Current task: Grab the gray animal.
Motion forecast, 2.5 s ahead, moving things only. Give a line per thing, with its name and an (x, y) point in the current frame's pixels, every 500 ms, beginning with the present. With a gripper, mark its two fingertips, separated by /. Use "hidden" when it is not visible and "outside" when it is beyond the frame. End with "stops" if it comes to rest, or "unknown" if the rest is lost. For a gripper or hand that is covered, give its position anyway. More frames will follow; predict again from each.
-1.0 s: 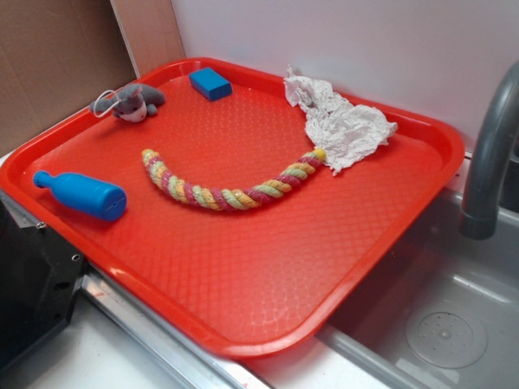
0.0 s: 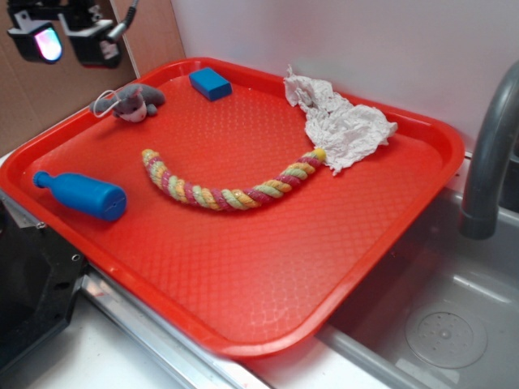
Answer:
gray plush animal: (129, 102) (129, 102) (128, 103) (128, 104) (118, 90) (93, 58)
black robot gripper: (45, 62)/(93, 66) (69, 80)/(120, 81) (81, 92)/(133, 94) (100, 108)/(148, 108) (99, 102)/(138, 106) (79, 70)/(111, 78)

